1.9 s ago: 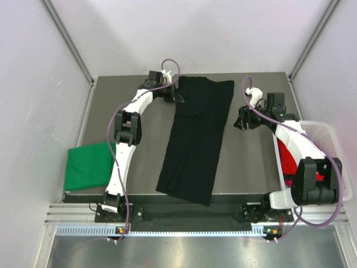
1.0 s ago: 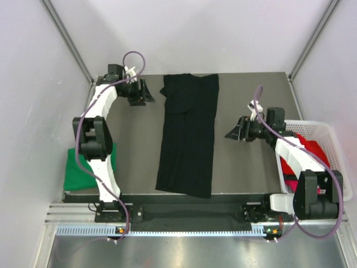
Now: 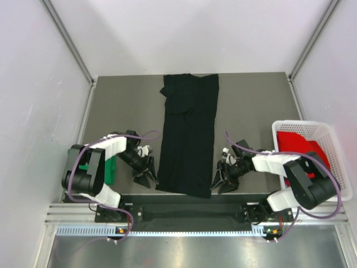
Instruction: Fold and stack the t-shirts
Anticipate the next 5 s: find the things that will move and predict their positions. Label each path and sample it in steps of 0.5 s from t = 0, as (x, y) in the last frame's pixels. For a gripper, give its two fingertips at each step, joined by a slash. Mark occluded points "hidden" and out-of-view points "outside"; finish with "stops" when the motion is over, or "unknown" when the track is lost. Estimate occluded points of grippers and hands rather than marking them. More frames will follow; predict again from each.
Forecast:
black t-shirt: (188, 135) (188, 135) (188, 135) (188, 135) (188, 131) (189, 123) (190, 113) (190, 110) stops
robot's left gripper: (151, 187)/(158, 183) (154, 190)/(160, 187) (156, 185)/(160, 183) (157, 187)/(161, 186) (157, 180)/(157, 180) (160, 170)/(160, 170) (167, 136)/(167, 136) (169, 118)/(169, 118) (168, 112)/(168, 112) (164, 105)/(169, 105) (153, 121)/(161, 118)
robot's right gripper: (211, 188)/(218, 192) (204, 189)/(210, 192) (205, 189)/(209, 191) (204, 188)/(208, 190) (209, 185)/(209, 185) (217, 169)/(217, 169) (216, 137)/(216, 137) (215, 114)/(215, 114) (213, 114)/(213, 114) (210, 109)/(214, 109) (217, 124)/(222, 126)

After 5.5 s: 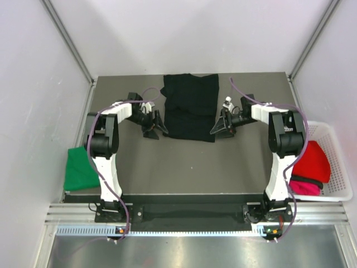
black t-shirt: (190, 107) (190, 107) (190, 107) (190, 107) (190, 107) (190, 107) (190, 109) (187, 116) (185, 116) (183, 113) (182, 110)
robot's left gripper: (160, 138)/(168, 133) (162, 135)/(169, 130) (163, 135)/(169, 131) (166, 134)/(168, 132) (167, 133)/(167, 133) (168, 123)/(168, 123) (166, 118)/(166, 118) (164, 124)/(164, 124) (161, 108)/(161, 108) (159, 100)/(159, 100) (161, 96)/(161, 96)
robot's right gripper: (210, 134)/(215, 138) (209, 138)/(215, 142) (210, 139)/(216, 143) (210, 140)/(214, 143) (209, 143)/(209, 143) (223, 132)/(223, 132) (228, 127)/(228, 127) (226, 117)/(226, 117) (218, 102)/(218, 102) (210, 97)/(210, 97) (210, 93)/(210, 93)

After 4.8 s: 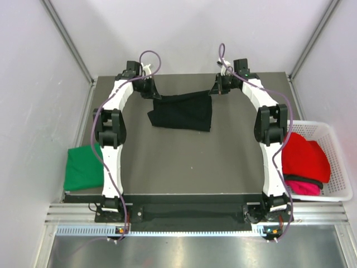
black t-shirt: (182, 111) (181, 108) (181, 108) (181, 108) (181, 108) (181, 108) (182, 108) (181, 110) (162, 114) (140, 131) (122, 146)
robot's left gripper: (160, 98)/(160, 98) (154, 90)/(163, 89) (140, 87)/(151, 83) (143, 101)/(152, 96) (147, 107)/(154, 101) (154, 110)/(159, 103) (168, 111)/(171, 107) (167, 112)/(167, 112) (156, 112)/(157, 112) (136, 135)/(136, 135) (115, 143)/(116, 143)
robot's right gripper: (209, 94)/(209, 94) (208, 93)/(211, 93) (203, 91)/(207, 90) (193, 104)/(196, 104) (183, 112)/(187, 111) (177, 113)/(180, 111) (174, 116)/(177, 114) (184, 119)/(188, 116) (208, 102)/(212, 97) (213, 113)/(217, 108) (214, 115)/(218, 110)

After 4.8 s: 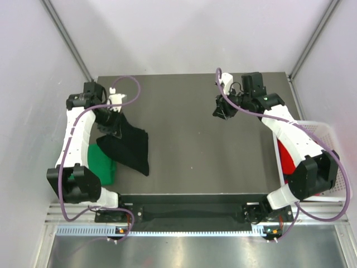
black t-shirt: (125, 143) (114, 152) (104, 151) (99, 148) (99, 156) (94, 162) (89, 164) (84, 164) (80, 167) (79, 169) (79, 170)
robot's left gripper: (119, 136)/(120, 137) (109, 150)/(110, 151) (96, 141)/(96, 142) (88, 139)/(89, 140) (86, 152)/(87, 152) (79, 161)/(79, 161) (65, 167)/(66, 167) (62, 164)/(63, 164) (46, 133)/(65, 135) (97, 136)/(110, 141) (96, 146)/(107, 149)
robot's right gripper: (214, 114)/(218, 109) (214, 116)/(218, 111) (215, 119)/(219, 114) (214, 119)/(218, 115) (213, 120)/(217, 116) (213, 120)/(216, 116) (212, 121)/(215, 116) (211, 121)/(215, 117) (211, 122)/(214, 118) (212, 125)/(215, 121) (215, 130)/(218, 126)

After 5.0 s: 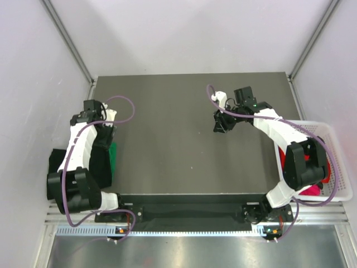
robot's left gripper: (96, 146)/(107, 149) (98, 152)/(107, 154) (101, 154)/(106, 155) (103, 155)/(103, 155) (107, 145)/(107, 145) (104, 140)/(120, 145) (101, 132)/(114, 135) (100, 131)/(110, 132) (97, 140)/(107, 141) (104, 146)/(108, 146) (108, 144)/(108, 144)
robot's right gripper: (215, 130)/(218, 126) (221, 137)/(224, 132) (222, 138)/(226, 134) (222, 141)/(225, 136) (221, 140)/(224, 136) (221, 140)/(224, 136) (221, 142)/(225, 137) (219, 143)/(222, 138) (215, 142)/(217, 137) stops

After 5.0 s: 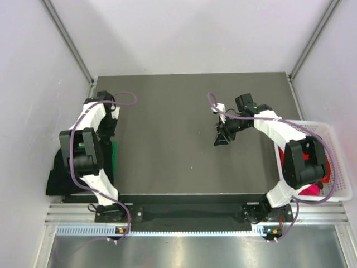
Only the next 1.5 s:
robot's left gripper: (108, 143)/(108, 143) (111, 141)/(111, 141) (101, 120)/(120, 123) (121, 126)/(138, 125)
robot's right gripper: (215, 144)/(216, 140) (214, 145)/(216, 141) (214, 148)/(218, 138) (224, 128)/(240, 120)

